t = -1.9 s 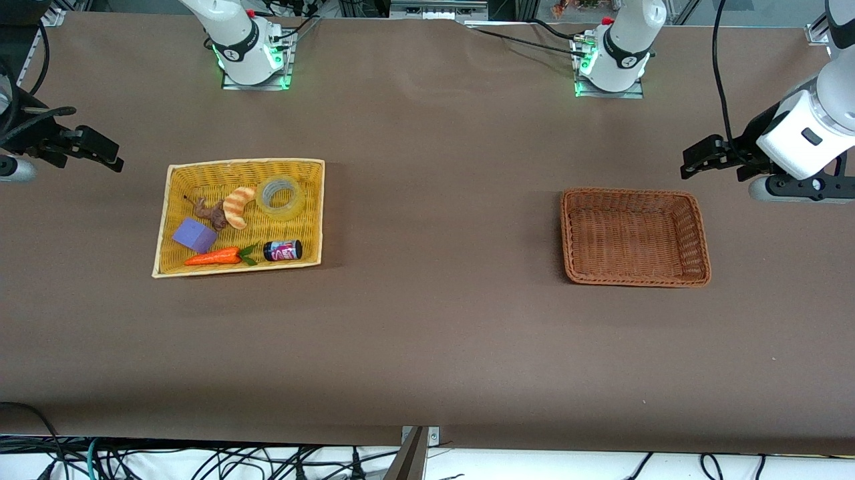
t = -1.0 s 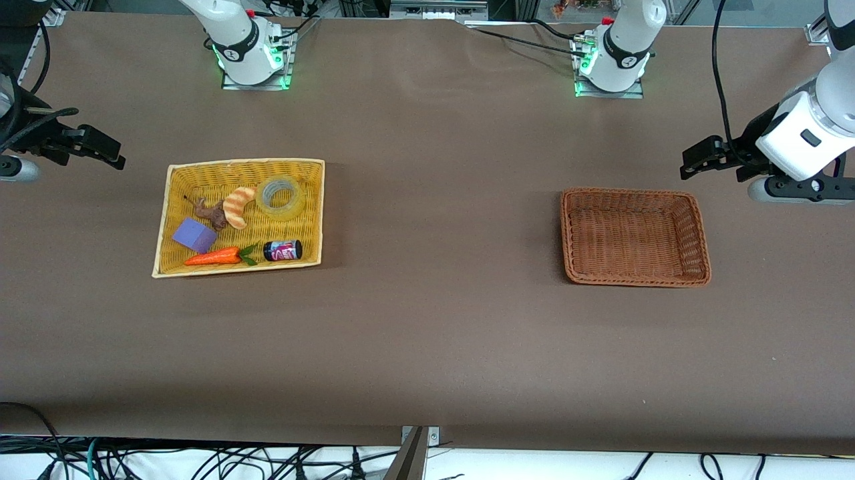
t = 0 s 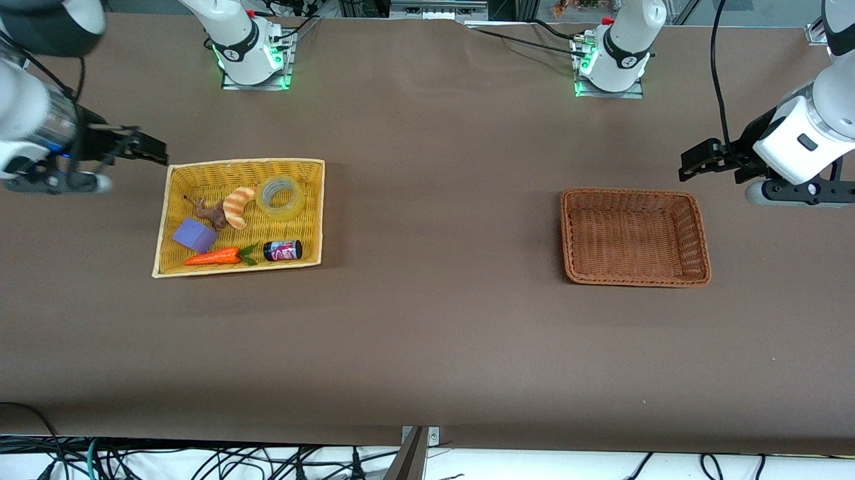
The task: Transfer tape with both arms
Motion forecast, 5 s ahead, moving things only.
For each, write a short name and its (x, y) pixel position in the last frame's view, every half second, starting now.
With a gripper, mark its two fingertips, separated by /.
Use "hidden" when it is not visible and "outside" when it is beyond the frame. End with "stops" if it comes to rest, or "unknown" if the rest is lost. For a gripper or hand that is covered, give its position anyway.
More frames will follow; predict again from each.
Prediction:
yellow tape roll: (279, 196) (279, 196) (279, 196) (279, 196) (334, 202) (394, 208) (448, 213) (462, 213) stops
robot's left gripper: (682, 175)/(734, 177) (682, 176)/(734, 178) (679, 179)/(731, 181) (679, 179)/(730, 181) (682, 206)/(729, 205) (662, 228)/(706, 227) (642, 242)/(684, 241) (595, 246)/(634, 245) (531, 238)/(567, 233) (479, 225)/(514, 218) (461, 215)/(495, 210)
robot's right gripper: (114, 160)/(163, 160) (210, 193)/(251, 186) (247, 210)/(279, 195) (261, 210)/(277, 200) (256, 206)/(264, 202) (323, 203)/(332, 201) (430, 215)/(438, 214) (424, 219)/(449, 218) (296, 238)/(337, 237) (156, 245)/(202, 240) (64, 200)/(113, 198)

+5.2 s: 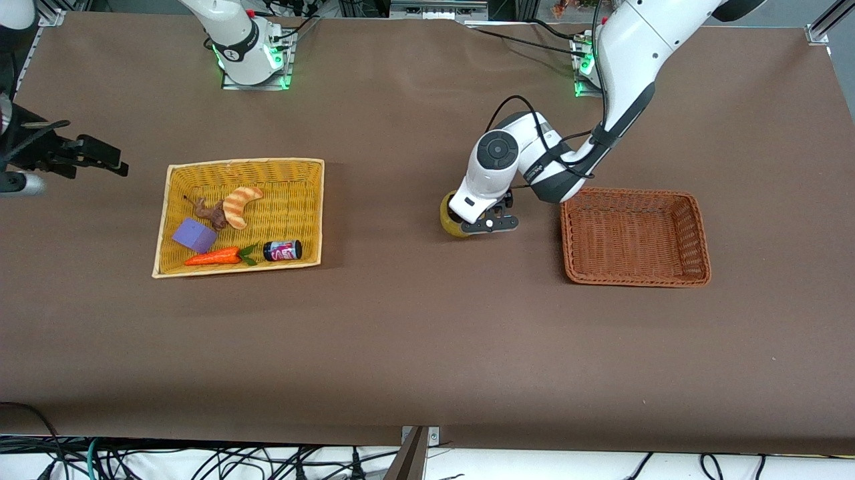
yellow tape roll: (462, 213) (462, 213) (462, 213) (475, 216) (530, 229) (613, 246) (616, 244) stops
robot's left gripper: (459, 212)/(493, 209) (459, 208)/(490, 207) (470, 211)/(481, 210) (483, 218)/(491, 217) (545, 231)/(555, 232) (633, 252)/(641, 255) (649, 250)/(657, 254) (635, 249)/(643, 253) (633, 250)/(641, 253) (619, 233)/(646, 244) (655, 234)/(697, 242)

